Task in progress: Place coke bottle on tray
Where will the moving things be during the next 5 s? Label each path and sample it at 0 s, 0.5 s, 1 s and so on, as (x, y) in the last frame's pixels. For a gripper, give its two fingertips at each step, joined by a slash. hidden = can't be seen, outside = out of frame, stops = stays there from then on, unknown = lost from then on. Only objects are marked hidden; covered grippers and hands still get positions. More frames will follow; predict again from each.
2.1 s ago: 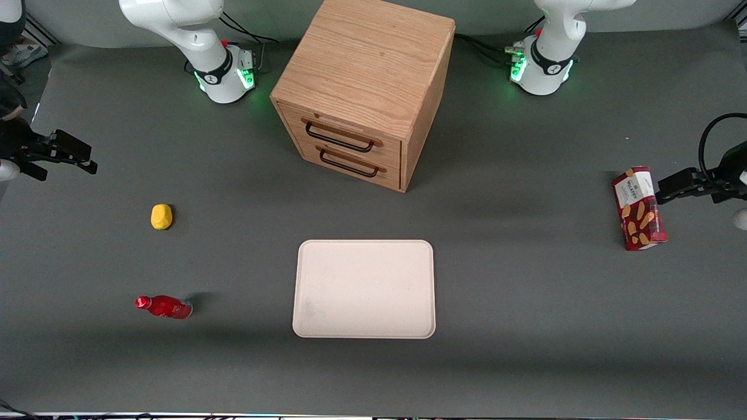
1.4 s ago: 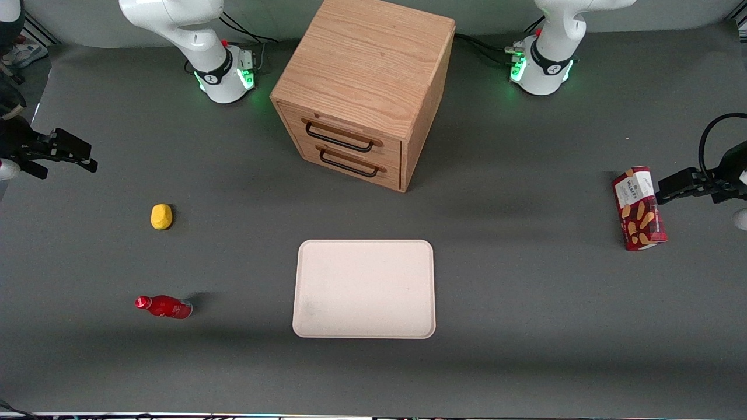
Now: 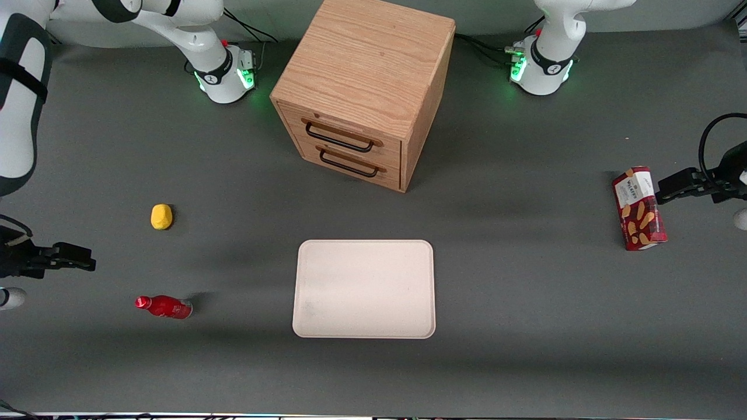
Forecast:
red coke bottle: (167, 307) (167, 307) (167, 307) (167, 307) (167, 307) (167, 307) (166, 307) (160, 306) (132, 291) (87, 251) (114, 240)
gripper: (47, 274)/(94, 267) (52, 279)/(97, 273) (88, 303)/(128, 297) (109, 312)/(146, 306) (122, 309)/(158, 304) (131, 307)/(161, 302) (142, 306)/(154, 304) (137, 308)/(149, 306) (104, 290)/(118, 287) (51, 245)/(68, 242) (71, 231)/(88, 227)

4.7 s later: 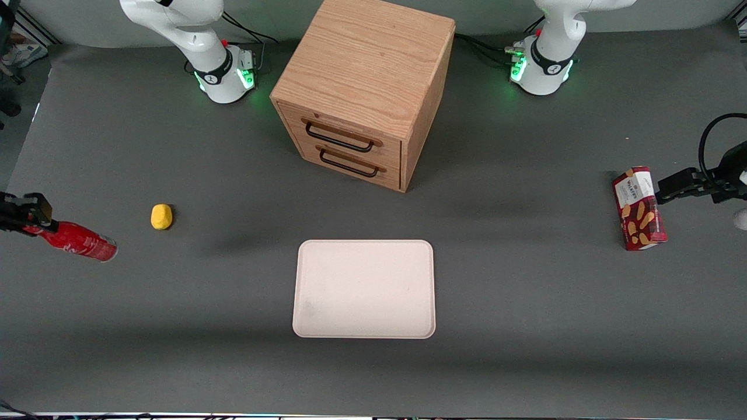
red coke bottle: (77, 239) (133, 240) (214, 243) (255, 252) (285, 270) (298, 287) (302, 288) stops
gripper: (39, 232)/(56, 228) (100, 232)/(117, 229) (190, 234)/(206, 233) (250, 233)/(265, 233) (265, 261)/(279, 262) (280, 281)/(293, 282) (287, 283)/(299, 283) (291, 285)/(303, 285) (281, 285)/(311, 286) (262, 274)/(302, 275) (204, 230)/(249, 234)

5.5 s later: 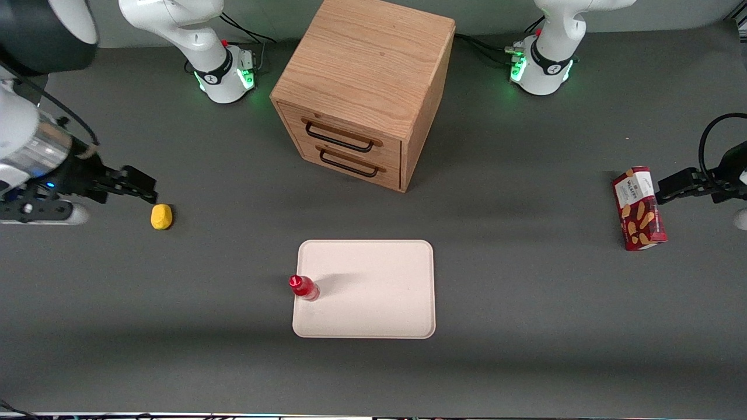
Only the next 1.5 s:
gripper: (108, 199)/(153, 199) (69, 196)/(113, 195) (43, 195)/(88, 193) (37, 194)/(83, 193)

